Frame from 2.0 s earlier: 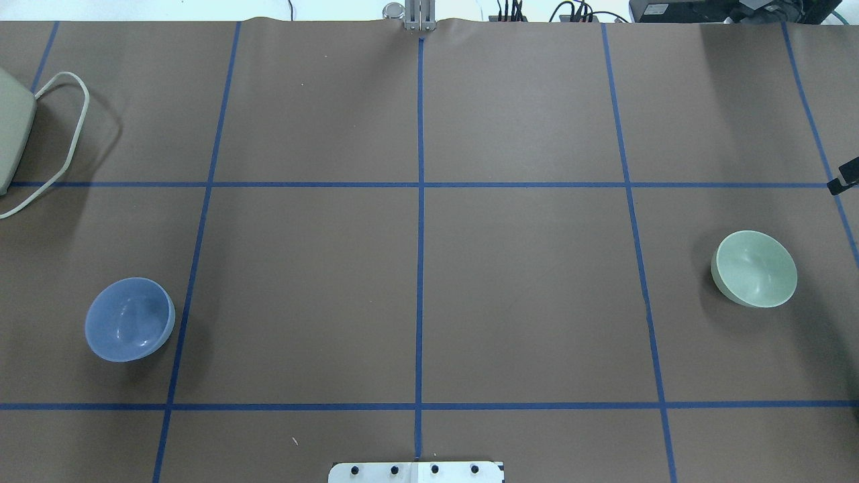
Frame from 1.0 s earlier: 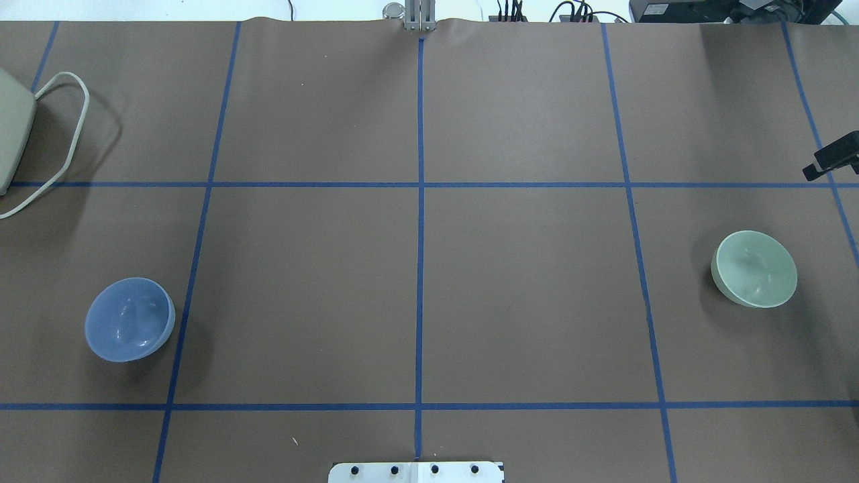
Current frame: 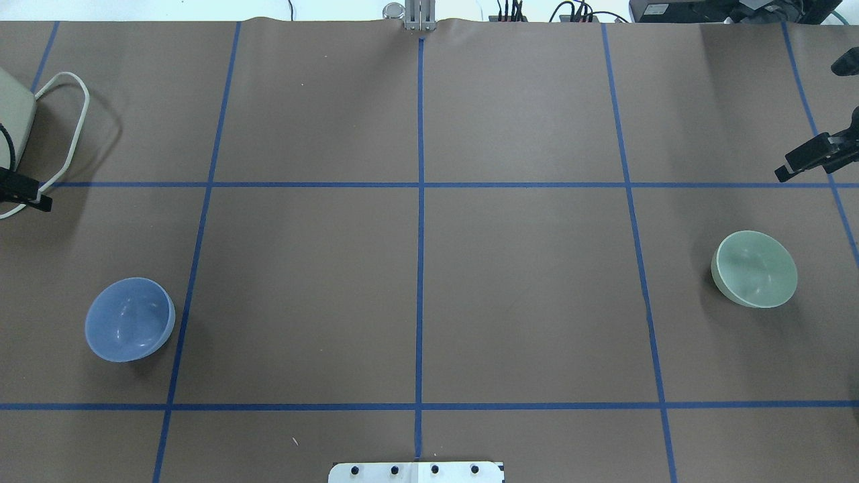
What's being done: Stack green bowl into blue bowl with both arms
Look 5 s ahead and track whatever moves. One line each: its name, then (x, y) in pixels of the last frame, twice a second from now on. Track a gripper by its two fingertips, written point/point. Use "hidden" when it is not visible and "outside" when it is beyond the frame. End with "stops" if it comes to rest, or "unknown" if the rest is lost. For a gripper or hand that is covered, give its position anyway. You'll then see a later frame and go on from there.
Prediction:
blue bowl: (130, 319) (130, 319) (130, 319) (130, 319) (130, 319) (130, 319) (131, 318) (135, 313) (150, 304) (218, 260) (277, 225)
robot's left gripper: outside/(44, 206) (50, 245)/(97, 238) (55, 281)/(100, 277) (73, 300)/(112, 299) (81, 308)/(113, 307) (90, 313)/(111, 313) (95, 315)/(111, 314) (103, 314)/(105, 314) (118, 307)/(120, 307) (183, 269)/(185, 268) (240, 236)/(242, 235)

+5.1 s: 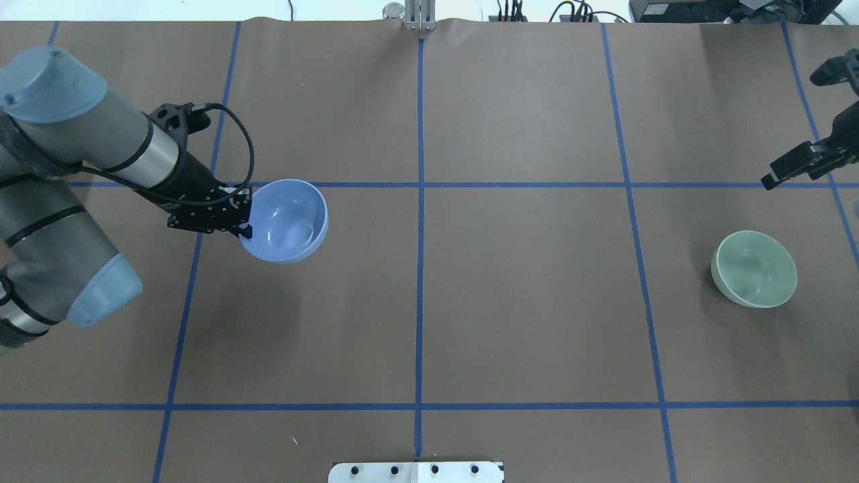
blue bowl: (283, 221) (334, 214) (375, 217) (404, 220) (417, 225) (419, 230) stops
robot's left gripper: (246, 234)/(248, 234) (298, 227)/(300, 227) (334, 231)/(336, 230) (366, 231)/(368, 230) (379, 235)/(382, 234) (381, 242)/(383, 241) (381, 243)/(383, 242) (379, 243)/(387, 241) (366, 245)/(398, 237) (364, 234)/(398, 225) (345, 210)/(381, 199)
robot's right gripper: (766, 185)/(808, 175) (766, 185)/(808, 175) (764, 187)/(806, 177) (763, 188)/(805, 178) (762, 188)/(804, 178) (762, 189)/(804, 179) (762, 189)/(804, 179) (762, 188)/(804, 178) (758, 187)/(800, 177) (747, 184)/(788, 173) (754, 192)/(790, 179)

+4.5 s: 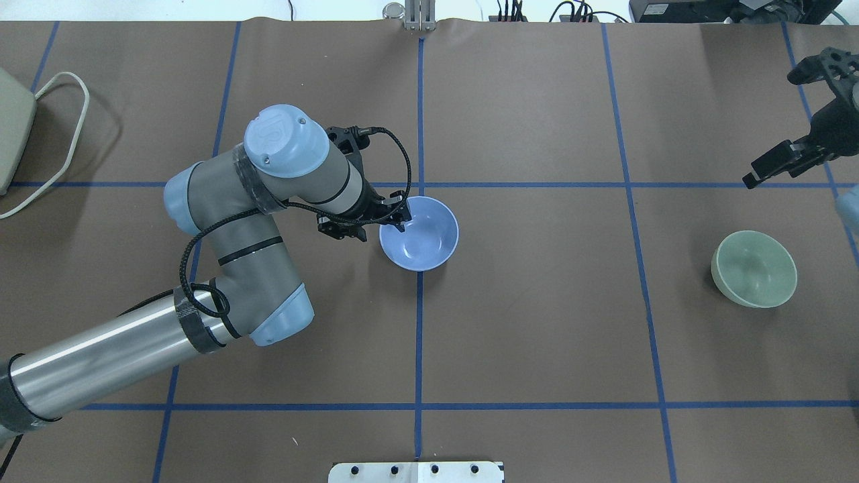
robot's left gripper: (364, 233)/(398, 225) (345, 210)/(380, 199) (290, 187)/(326, 177) (228, 175)/(264, 169) (178, 180)/(215, 178) (173, 182)/(209, 181) stops
robot's right gripper: (748, 184)/(788, 173) (755, 193)/(790, 180) (775, 218)/(809, 203) (789, 239)/(818, 226) (792, 248)/(822, 236) (778, 253)/(807, 240) (771, 259)/(796, 248) (769, 262)/(791, 252) (772, 261)/(785, 255) (772, 259)/(781, 255) (776, 257)/(777, 257)

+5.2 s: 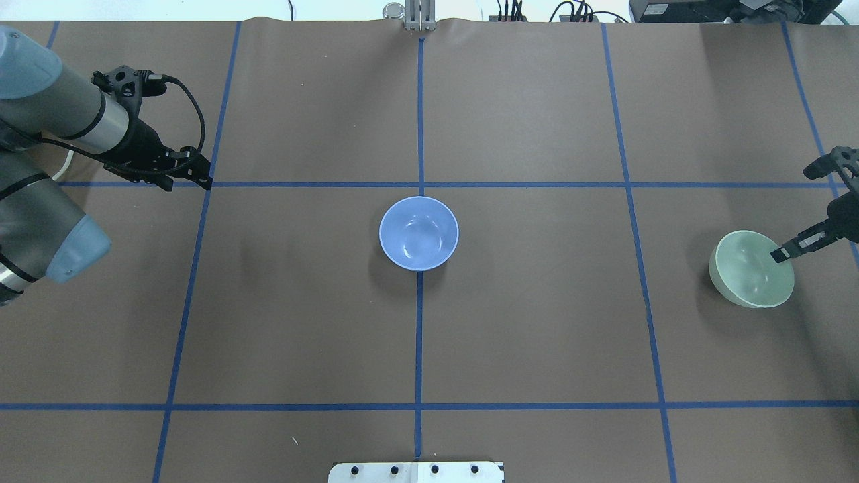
green bowl: (750, 268) (729, 251) (705, 232) (664, 205) (617, 183) (565, 174) (507, 182) (459, 196) (426, 209) (419, 219) (418, 225)
robot's right gripper: (775, 257)/(777, 256) (765, 247)/(766, 247) (729, 222)/(731, 222) (694, 193)/(695, 192) (643, 180)/(645, 180) (598, 171)/(599, 171) (543, 176)/(545, 176) (488, 198)/(490, 198) (463, 204)/(465, 204) (458, 212)/(460, 212) (455, 220)/(457, 219)

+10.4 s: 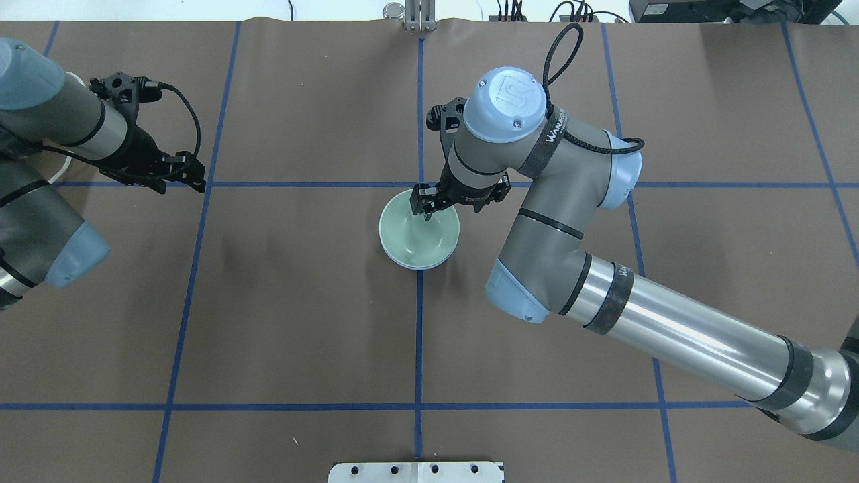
robot's left gripper: (164, 188)/(201, 187) (164, 188)/(201, 187) (155, 189)/(192, 190) (104, 184)/(143, 189) (31, 176)/(80, 182) outside/(16, 190) outside outside outside stops
robot's right gripper: (430, 215)/(473, 207) (445, 199)/(496, 191) (496, 188)/(545, 182) (575, 156)/(621, 152) (641, 147)/(686, 144) (723, 151)/(772, 153) (845, 146)/outside outside outside stops

